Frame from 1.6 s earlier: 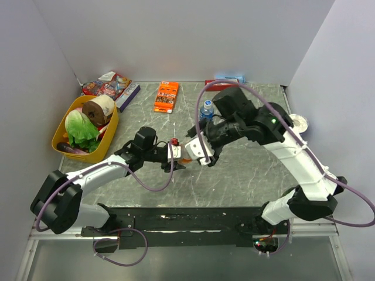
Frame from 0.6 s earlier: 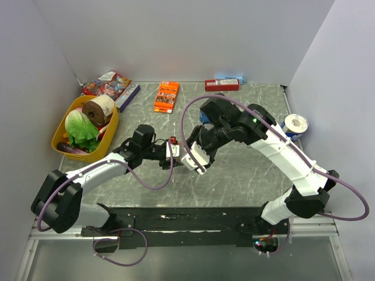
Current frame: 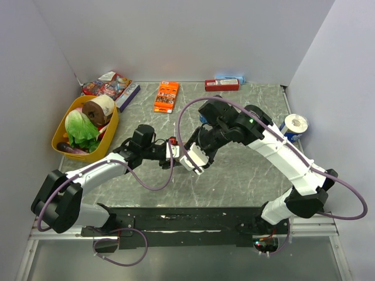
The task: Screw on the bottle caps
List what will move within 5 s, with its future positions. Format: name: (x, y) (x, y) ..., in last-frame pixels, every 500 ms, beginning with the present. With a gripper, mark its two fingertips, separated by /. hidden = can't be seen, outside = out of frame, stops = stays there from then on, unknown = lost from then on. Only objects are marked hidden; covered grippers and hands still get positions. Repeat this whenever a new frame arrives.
orange drink bottle: (179, 154) (178, 153) (178, 152) (178, 149) (179, 147) (179, 147) (180, 151) (180, 154) (180, 154) (180, 153) (181, 146)
robot's left gripper: (184, 151)/(183, 164) (183, 151)/(183, 164) (179, 148)/(181, 160) (172, 146)/(177, 157) (167, 143)/(173, 154) (171, 140)/(178, 151) (176, 149)/(179, 161) (182, 154)/(180, 167) (182, 155)/(179, 168) (182, 153)/(180, 166) (182, 144)/(183, 157)
robot's right gripper: (195, 154)/(187, 146) (192, 152)/(187, 147) (191, 147)/(187, 140) (190, 145)/(189, 138) (190, 143)/(191, 138) (189, 145)/(194, 129) (211, 163)/(211, 141) (199, 161)/(192, 146) (193, 161)/(186, 150) (191, 159)/(185, 151) (190, 147)/(187, 140)

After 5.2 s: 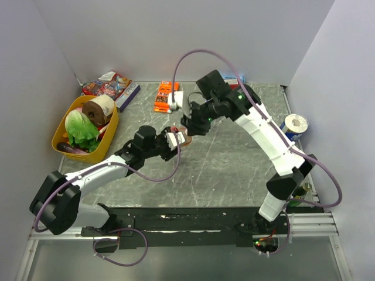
orange drink bottle: (182, 139) (184, 136) (185, 136) (183, 148) (183, 150) (183, 150) (183, 139) (183, 126) (184, 122) (190, 124) (196, 130)
robot's left gripper: (176, 138)/(181, 149) (174, 135)/(181, 145) (177, 138)/(183, 149) (181, 146)/(180, 159) (180, 149)/(178, 162) (181, 148)/(179, 161) (177, 134)/(181, 146) (172, 121)/(180, 131) (173, 118)/(182, 127) (180, 122)/(192, 139) (166, 138)/(172, 160)
robot's right gripper: (188, 135)/(188, 129) (190, 129)/(193, 125) (196, 131)/(200, 113) (202, 159)/(194, 141) (197, 156)/(190, 144) (193, 154)/(189, 147) (190, 136)/(189, 129) (192, 122)/(195, 117) (191, 116)/(195, 111) (192, 116)/(195, 110) (204, 121)/(206, 114)

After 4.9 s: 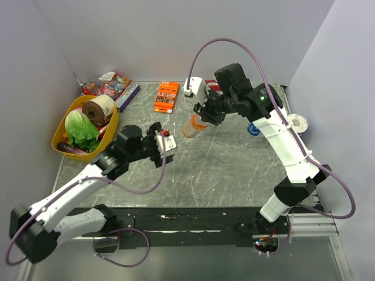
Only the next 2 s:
orange drink bottle: (195, 126) (200, 144) (198, 149) stops
robot's left gripper: (167, 134)/(174, 155) (159, 140)/(168, 159) stops
robot's right gripper: (203, 119)/(205, 112) (205, 133)/(206, 127) (200, 136)/(201, 131) (199, 138)/(200, 132) (198, 139)/(201, 130)

